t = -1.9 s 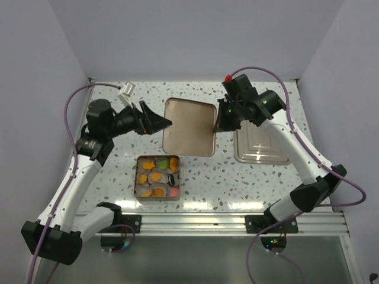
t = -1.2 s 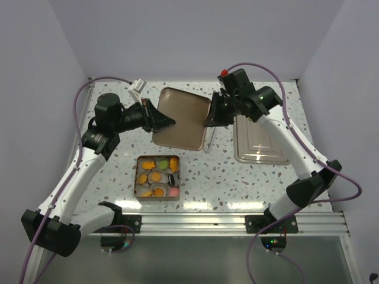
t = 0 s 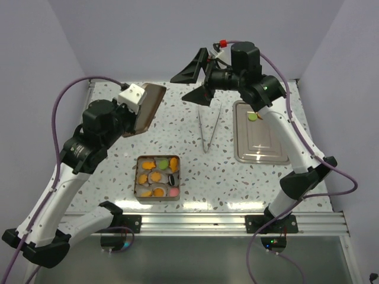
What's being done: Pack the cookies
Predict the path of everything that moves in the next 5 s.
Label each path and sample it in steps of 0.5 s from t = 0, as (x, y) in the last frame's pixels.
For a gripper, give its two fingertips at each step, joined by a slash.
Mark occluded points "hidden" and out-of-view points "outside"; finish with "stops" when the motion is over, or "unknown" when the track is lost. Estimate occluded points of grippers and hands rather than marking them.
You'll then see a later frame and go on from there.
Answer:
square bronze tin lid: (143, 110) (142, 107) (144, 99) (149, 99) (155, 99) (167, 99) (179, 105) (180, 149) (167, 161) (157, 166) (156, 172)
robot's left gripper: (138, 109)/(140, 111) (138, 105)/(140, 107) (135, 98)/(137, 100) (145, 97)/(147, 99) (151, 103)/(152, 105) (143, 98)/(158, 114) (125, 90)/(149, 103) (128, 134)/(145, 134) (127, 154)/(142, 149) (132, 165)/(146, 158) (134, 172)/(147, 163)
robot's right gripper: (172, 80)/(182, 97) (169, 69)/(174, 90) (160, 69)/(165, 92) (152, 76)/(155, 88) (161, 91)/(161, 93) (178, 73)/(178, 75) (189, 101)/(190, 103) (184, 143)/(185, 144) (173, 156)/(174, 157) (164, 162)/(164, 163) (164, 167)/(164, 168)

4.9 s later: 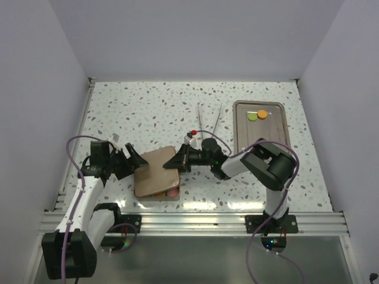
square bronze tin lid: (156, 172) (157, 173) (164, 174) (171, 175) (177, 175) (178, 175) (178, 175) (177, 175) (177, 176) stops
square tin of assorted cookies: (158, 177) (158, 177) (163, 178) (169, 179) (175, 179) stops
robot's left gripper: (133, 171)/(146, 162) (135, 172)/(148, 163) (135, 170)/(148, 161) (134, 169)/(147, 160) (133, 168)/(146, 160) (133, 168)/(146, 160) (133, 167)/(146, 159) (133, 166)/(146, 159) (133, 166)/(146, 158) (134, 165)/(146, 158) (146, 159)/(146, 159)
robot's right gripper: (163, 167)/(164, 168) (162, 167)/(168, 172) (166, 171)/(177, 174) (172, 175)/(188, 174) (182, 173)/(202, 170) (188, 172)/(205, 169) (193, 172)/(202, 171) (195, 174)/(200, 173) (195, 176)/(199, 176) (195, 179)/(198, 178) (194, 180)/(197, 179)

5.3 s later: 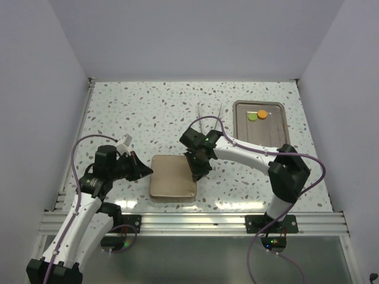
square bronze tin lid: (173, 176) (173, 176) (169, 178) (165, 180) (165, 182) (166, 182) (166, 182) (166, 183) (165, 183) (166, 183) (167, 180)
square tin of assorted cookies: (174, 179) (174, 179) (169, 181) (166, 183) (166, 183) (166, 183) (166, 183) (166, 184) (165, 185) (166, 184) (167, 182)
robot's left gripper: (152, 171)/(152, 171) (157, 185)/(157, 185) (154, 184)/(154, 184) (149, 182)/(152, 182) (148, 180)/(151, 179) (154, 176)/(157, 176) (157, 160)/(160, 160) (157, 157)/(160, 157) (157, 145)/(159, 145) (160, 147)/(162, 147) (163, 150)/(164, 150)
robot's right gripper: (194, 180)/(196, 180) (193, 180)/(196, 180) (185, 188)/(189, 187) (177, 187)/(184, 184) (176, 182)/(185, 179) (179, 177)/(187, 175) (180, 166)/(188, 165) (178, 158)/(187, 156) (174, 207)/(174, 207) (167, 216)/(167, 216) (163, 206)/(163, 206)

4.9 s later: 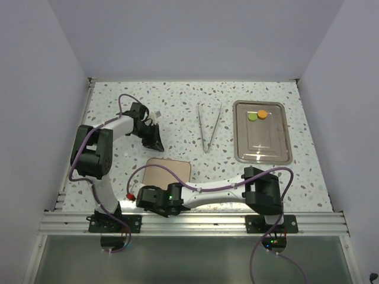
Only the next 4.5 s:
square bronze tin lid: (166, 181) (171, 170) (173, 167) (173, 162) (172, 158) stops
square tin of assorted cookies: (166, 183) (171, 172) (173, 169) (173, 165) (172, 160) stops
robot's left gripper: (163, 150)/(164, 150) (165, 153)/(165, 153) (163, 152)/(163, 152) (156, 151)/(159, 151) (145, 130)/(145, 130) (148, 143)/(148, 143) (150, 138)/(150, 138) (160, 142)/(173, 145) (168, 142)/(181, 145) (171, 140)/(184, 144)
robot's right gripper: (163, 207)/(163, 207) (166, 193)/(166, 193) (170, 192)/(170, 192) (186, 182)/(186, 182) (182, 174)/(182, 174) (179, 167)/(180, 167) (181, 154)/(184, 152) (192, 154)/(213, 141) (198, 146)/(221, 138) (200, 138)/(224, 132)

